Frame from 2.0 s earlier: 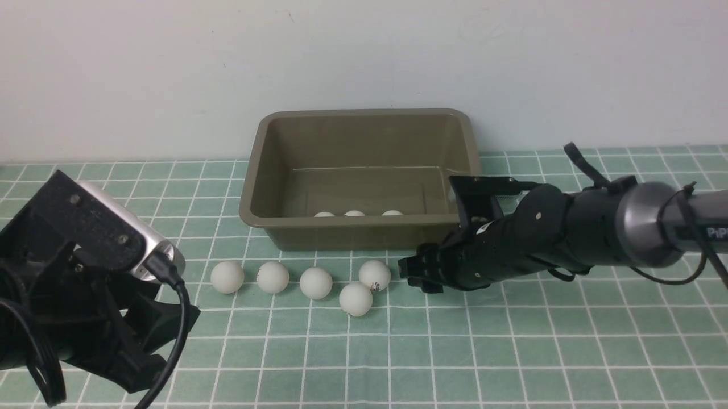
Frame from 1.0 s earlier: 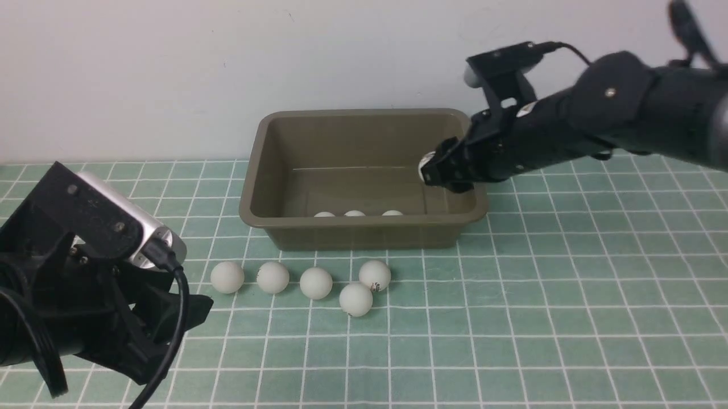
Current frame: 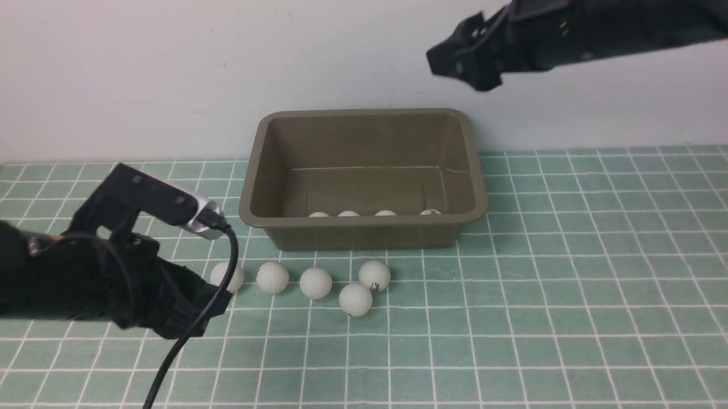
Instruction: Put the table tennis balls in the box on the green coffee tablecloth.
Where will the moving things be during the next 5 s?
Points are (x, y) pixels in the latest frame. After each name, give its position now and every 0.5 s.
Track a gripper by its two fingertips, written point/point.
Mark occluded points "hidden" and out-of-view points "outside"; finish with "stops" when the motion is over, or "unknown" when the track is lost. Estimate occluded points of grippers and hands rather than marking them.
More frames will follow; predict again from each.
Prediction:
white table tennis ball: (430, 220) hidden hidden hidden hidden hidden hidden (348, 169) (374, 172) (396, 168) (417, 165)
white table tennis ball: (227, 277) (227, 277) (227, 277) (224, 265) (229, 247) (271, 206) (296, 189) (293, 207) (297, 199) (297, 203) (298, 207)
robot's left gripper: (191, 249)/(225, 270) (188, 258)/(217, 273) (209, 260)/(235, 273) (219, 251)/(235, 260) (249, 145)/(263, 156) (240, 166)/(260, 178) (204, 216)/(225, 222) (204, 270)/(226, 279) (239, 235)/(261, 244) (249, 253)/(270, 262) (268, 267)/(287, 277)
robot's right gripper: (458, 28)/(499, 3) (472, 35)/(513, 12) (472, 54)/(513, 32) (472, 54)/(513, 32) (475, 50)/(512, 30) (477, 45)/(514, 25) (479, 46)/(516, 25) (480, 47)/(517, 26) (480, 42)/(517, 21) (480, 36)/(518, 15) (480, 35)/(518, 15)

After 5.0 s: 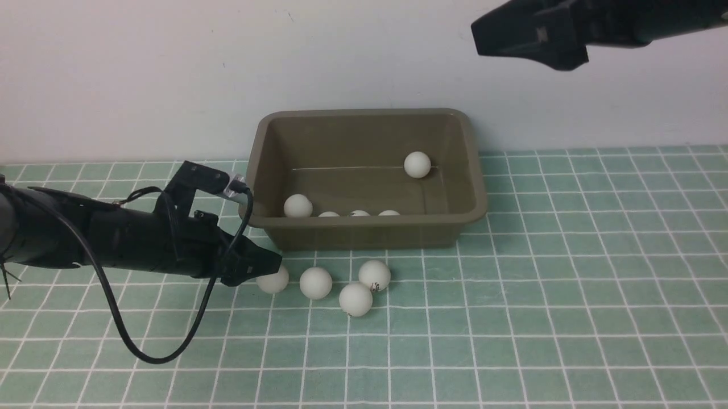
white table tennis ball: (417, 165) (404, 167) (390, 169) (384, 170) (396, 169) (400, 170) (395, 170) stops
white table tennis ball: (273, 277) hidden hidden (291, 136) (335, 187) (372, 222) stops
white table tennis ball: (316, 283) (322, 284) (328, 285) (331, 285) (331, 285) (331, 285) hidden hidden (336, 283) (349, 174) (346, 216)
white table tennis ball: (356, 299) (357, 299) (358, 300) (358, 300) (358, 300) (358, 300) (358, 300) (358, 300) (377, 295) (367, 298) (370, 297)
robot's left gripper: (268, 267)/(287, 277) (280, 280)/(296, 292) (223, 261)/(244, 271) (260, 145)/(281, 157) (299, 187)/(316, 203) (253, 155)/(268, 168) (287, 266)/(302, 279) (318, 268)/(345, 286) (329, 279)/(346, 291) (343, 170)/(362, 184) (313, 145)/(345, 166)
robot's right gripper: (480, 35)/(518, 15) (479, 34)/(517, 14) (480, 35)/(517, 13) (480, 34)/(517, 11) (480, 26)/(518, 3) (480, 20)/outside (481, 16)/outside (481, 17)/outside (481, 17)/outside (481, 22)/outside (480, 30)/(517, 5)

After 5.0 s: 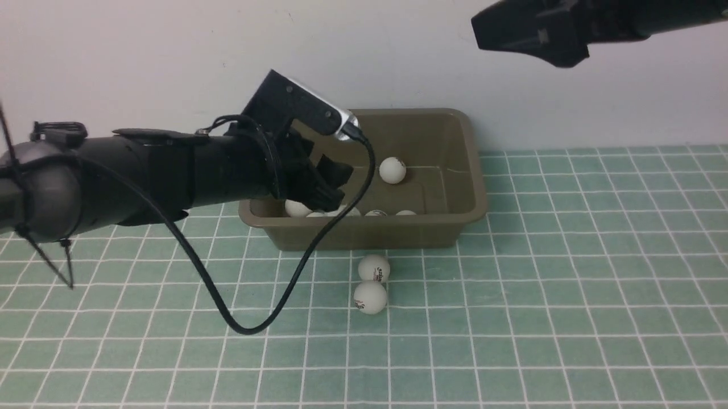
white table tennis ball: (346, 216) (353, 201) (361, 186) (369, 170) (369, 170) (369, 170) (369, 170) (369, 170) (369, 170) hidden hidden
white table tennis ball: (370, 297) (370, 297) (370, 297) (370, 297) (371, 296) hidden hidden hidden (391, 259) (389, 215) (354, 202)
robot's left gripper: (313, 145)/(345, 166) (320, 198)/(341, 212) (331, 321)/(342, 339) (305, 288)/(328, 302) (352, 292)/(382, 310) (354, 291)/(383, 308) (358, 264)/(387, 281) (363, 296)/(384, 308) (414, 267)/(434, 281) (354, 185)/(375, 203) (318, 162)/(342, 182)

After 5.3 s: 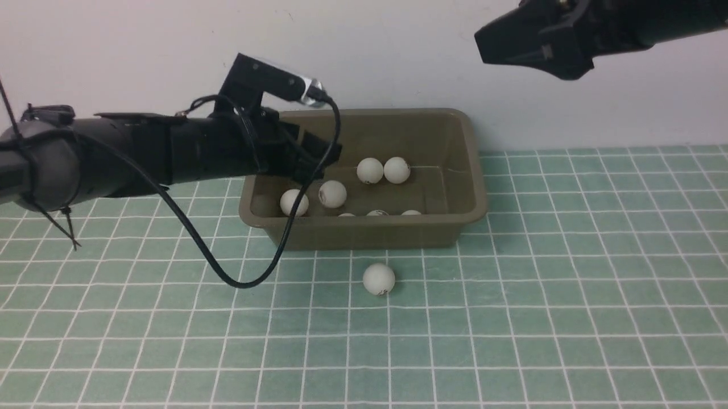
white table tennis ball: (332, 194) (344, 170) (340, 170) (340, 170) (341, 171) (342, 172) (342, 172) (342, 172) hidden (342, 172) (342, 172)
white table tennis ball: (379, 279) (378, 278) (378, 278) (376, 278) (374, 278) hidden (379, 278) (412, 245) (357, 170) (394, 188) (433, 167)
robot's left gripper: (311, 128)/(345, 145) (362, 217)/(378, 230) (340, 319)/(360, 331) (324, 329)/(348, 338) (350, 256)/(376, 265) (356, 273)/(387, 289) (366, 281)/(394, 295) (432, 248)/(446, 261) (340, 154)/(355, 168) (312, 138)/(342, 152) (217, 116)/(242, 122)

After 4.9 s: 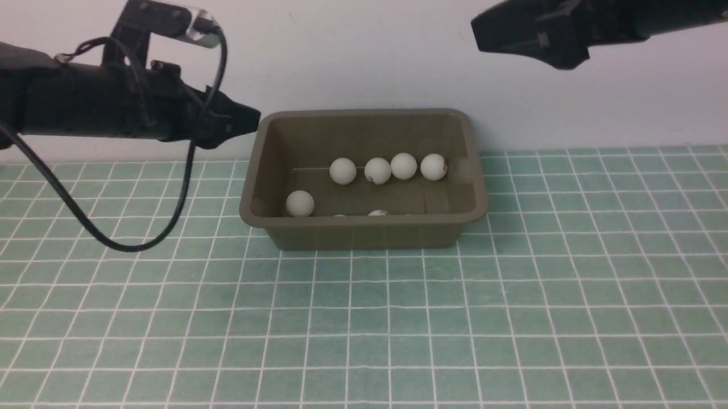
robot's left gripper: (225, 113)/(250, 122) (262, 90)/(280, 88) (306, 97)/(322, 98) (300, 136)/(320, 149) (171, 59)/(202, 70) (167, 46)/(188, 55) (174, 55)/(189, 62) (183, 76)/(197, 83) (192, 91)/(205, 98) (201, 94)/(214, 101) (208, 92)/(221, 99)
robot's right gripper: (480, 30)/(517, 5) (484, 33)/(521, 9) (493, 62)/(528, 36) outside outside (722, 220)/outside (671, 308)/(720, 284) (664, 364)/(709, 340) outside outside outside

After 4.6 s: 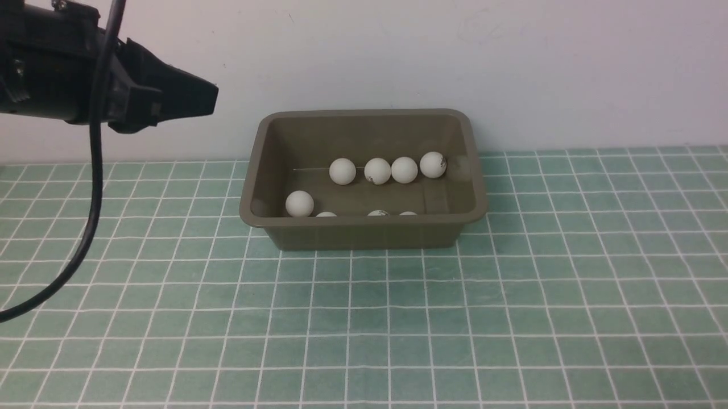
robot's left gripper: (202, 95)/(215, 101) (214, 92)/(227, 98) (228, 25)/(240, 36) outside outside (119, 85)/(140, 91) (100, 267)/(120, 273) outside outside outside outside

